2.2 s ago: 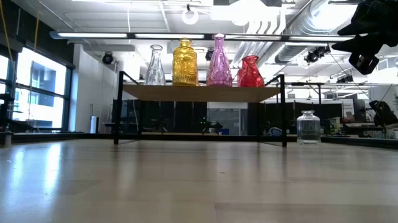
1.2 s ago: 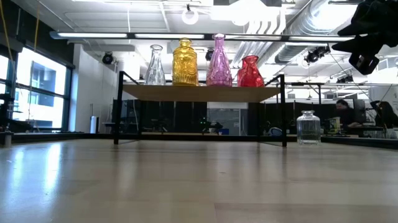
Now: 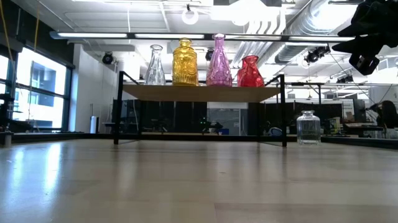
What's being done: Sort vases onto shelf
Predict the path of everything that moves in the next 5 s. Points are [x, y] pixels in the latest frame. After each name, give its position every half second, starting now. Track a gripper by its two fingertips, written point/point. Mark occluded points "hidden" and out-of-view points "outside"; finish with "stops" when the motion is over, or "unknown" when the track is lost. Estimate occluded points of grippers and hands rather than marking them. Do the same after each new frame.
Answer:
red ribbed square vase: hidden hidden hidden [123, 51] [168, 41] [201, 31] [222, 20] [233, 9] [234, 7] [233, 9] [227, 15]
robot's left gripper: outside outside outside [108, 27]/[108, 25] [157, 25]/[157, 24] [189, 17]/[189, 15] [202, 8]/[202, 6] outside outside outside [207, 3]/[207, 1]
robot's right gripper: [338, 37]/[333, 48] [338, 37]/[333, 48] [338, 37]/[333, 48] [338, 37]/[333, 48] [328, 40]/[327, 51] [327, 30]/[325, 42] [309, 3]/[303, 24] outside/[272, 3] outside outside outside

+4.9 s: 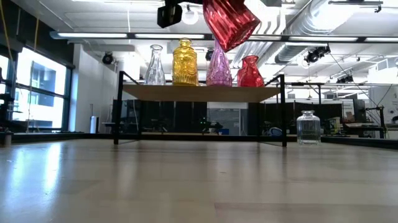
red ribbed square vase: [227, 15] [228, 15] [224, 19] [223, 18] [226, 18] [228, 17] [235, 14] [250, 10] [259, 14] [276, 4] [277, 22]
robot's left gripper: [207, 3]/[207, 1] [207, 3]/[208, 1] [204, 7]/[205, 5] [203, 6]/[203, 4] [207, 5]/[208, 3] [207, 6]/[208, 4] [207, 11]/[210, 1] outside outside outside outside
robot's right gripper: outside outside outside/[200, 9] outside/[204, 18] outside/[197, 18] outside/[197, 12] outside/[199, 15] outside/[220, 8] outside/[232, 10] outside [266, 3]/[266, 9]

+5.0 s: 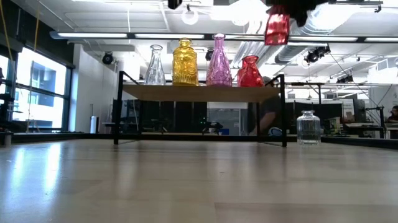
red ribbed square vase: [277, 22] [261, 48] [262, 51] [287, 37] [276, 45] [262, 57] [258, 62] [260, 66] stops
robot's right gripper: [266, 3]/[266, 9] [248, 34]/[250, 37] [251, 33]/[252, 37] [286, 13]/[286, 18] [265, 27]/[267, 30] [250, 40]/[252, 43] [247, 48]/[250, 50] [247, 51]/[250, 53] [248, 52]/[250, 55] [247, 52]/[250, 55] [246, 49]/[251, 53]

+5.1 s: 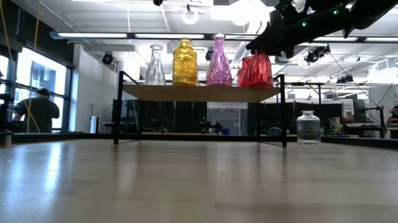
robot's left gripper: outside outside outside outside outside outside outside outside [180, 3]/outside [167, 32]/[170, 20] [129, 39]/[128, 27]
robot's right gripper: [246, 48]/[250, 52] [246, 44]/[250, 48] [244, 33]/[248, 37] [258, 26]/[261, 32] [264, 50]/[266, 57] [262, 53]/[264, 60] [262, 48]/[265, 55] [277, 32]/[279, 40] [303, 34]/[305, 40] [316, 54]/[322, 59] [309, 72]/[319, 76]

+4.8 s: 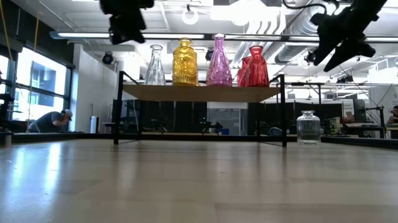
red ribbed square vase: [256, 68] [256, 68] [256, 68] [256, 68] [256, 68] [256, 68] [256, 68] [256, 68] [256, 68] [256, 68] [259, 75]
short clear ribbed vase: [308, 128] [308, 128] [308, 128] [308, 128] [308, 128] [311, 128] [314, 127] [326, 125] [325, 121] [324, 117] [320, 113]
robot's left gripper: [144, 42]/[145, 31] [111, 45]/[111, 33] [113, 43]/[112, 30] [115, 44]/[115, 32] [115, 44]/[115, 32] [115, 44]/[114, 32] [115, 44]/[114, 32] [117, 47]/[117, 36] [119, 53]/[119, 41] [116, 48]/[114, 31] [140, 16]/outside
robot's right gripper: [314, 66]/[323, 72] [310, 85]/[321, 89] [307, 100]/[318, 103] [308, 103]/[319, 106] [307, 110]/[319, 112] [312, 117]/[323, 117] [320, 118]/[320, 118] [329, 112]/[329, 112] [328, 105]/[328, 105] [325, 103]/[326, 103] [327, 99]/[327, 100]

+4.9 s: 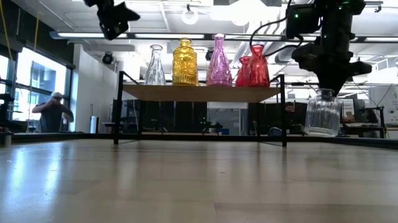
red ribbed square vase: [257, 67] [267, 108] [272, 129] [273, 136] stops
short clear ribbed vase: [323, 113] [311, 112] [307, 112] [305, 106] [284, 71] [228, 24] [179, 7] [151, 6] [132, 3] [124, 4] [119, 7]
robot's left gripper: [138, 18]/outside [139, 17]/outside [144, 37]/[139, 14] [147, 40]/[143, 17] [158, 27]/[152, 3] [167, 6]/outside [166, 3]/outside [161, 1]/outside outside [156, 4]/outside [155, 14]/outside
robot's right gripper: [326, 100]/[327, 100] [317, 99]/[317, 100] [312, 99]/[313, 99] [315, 97]/[316, 97] [298, 60]/[298, 60] [240, 14]/[240, 14] outside outside outside outside outside

